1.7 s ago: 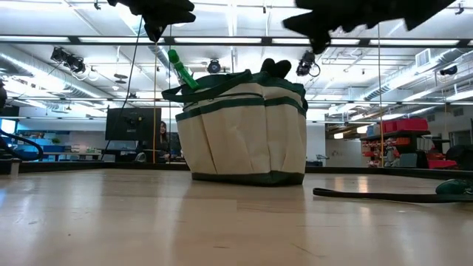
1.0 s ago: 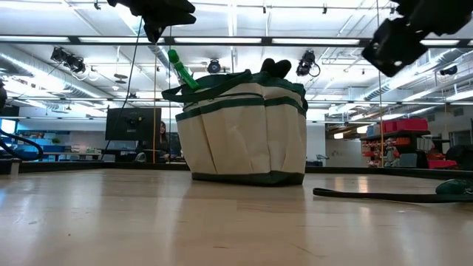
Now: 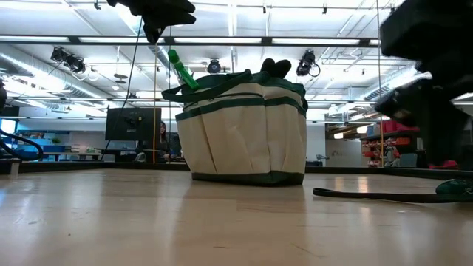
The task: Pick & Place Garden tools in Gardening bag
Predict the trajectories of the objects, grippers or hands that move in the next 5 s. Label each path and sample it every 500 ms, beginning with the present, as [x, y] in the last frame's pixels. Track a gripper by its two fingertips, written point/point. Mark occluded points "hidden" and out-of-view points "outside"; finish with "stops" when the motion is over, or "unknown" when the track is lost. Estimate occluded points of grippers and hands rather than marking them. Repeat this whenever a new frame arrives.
dark green pruning shears with strap: [464, 190] [464, 190] [464, 190] [459, 190] [450, 189] [426, 169] [367, 120] [294, 60] [235, 9] [232, 18] [230, 39]
robot's right gripper: outside/[432, 160] [465, 166]/[426, 167] outside/[435, 196] [468, 202]/[436, 197] [461, 200]/[456, 199] [401, 176]/[398, 176] [328, 99]/[325, 100] outside outside [227, 11]/[227, 12] [223, 33]/[224, 34]

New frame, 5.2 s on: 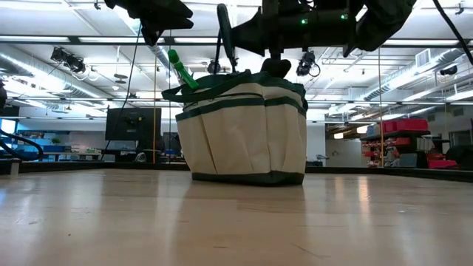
dark green pruning shears with strap: [228, 48] [236, 61] [238, 75] [234, 89] hidden hidden hidden hidden hidden hidden hidden
robot's left gripper: [192, 26]/[191, 17] [192, 26]/[192, 17] [196, 38]/[196, 30] [196, 39]/[196, 30] [196, 38]/[196, 30] [196, 39]/[196, 30] [195, 43]/[196, 36] [180, 50]/[179, 44] [138, 67]/[135, 62] [127, 96]/[124, 90] [127, 96]/[124, 91]
robot's right gripper: [224, 36]/[225, 37] [240, 49]/[240, 50] [232, 68]/[233, 69] [229, 72]/[230, 78] [230, 52]/[233, 63] [240, 23]/[242, 34] [248, 34]/[251, 43] [317, 48]/[315, 58] [337, 73]/[336, 81] stops

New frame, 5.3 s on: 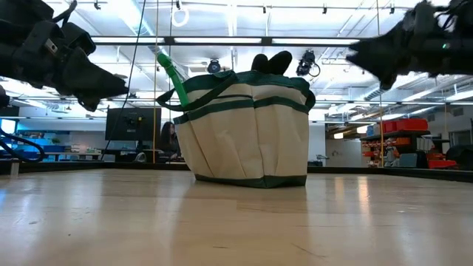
robot's left gripper: [127, 93]/[124, 87] [126, 66]/[122, 59] [127, 65]/[123, 57] [127, 64]/[123, 56] [127, 64]/[123, 56] [127, 64]/[123, 56] [127, 64]/[123, 56] [116, 60]/[107, 54] [120, 62]/[113, 56] stops
robot's right gripper: [348, 48]/[345, 58] outside/[381, 9] outside [376, 16]/[371, 29] [366, 51]/[363, 60] [365, 72]/[362, 79] stops

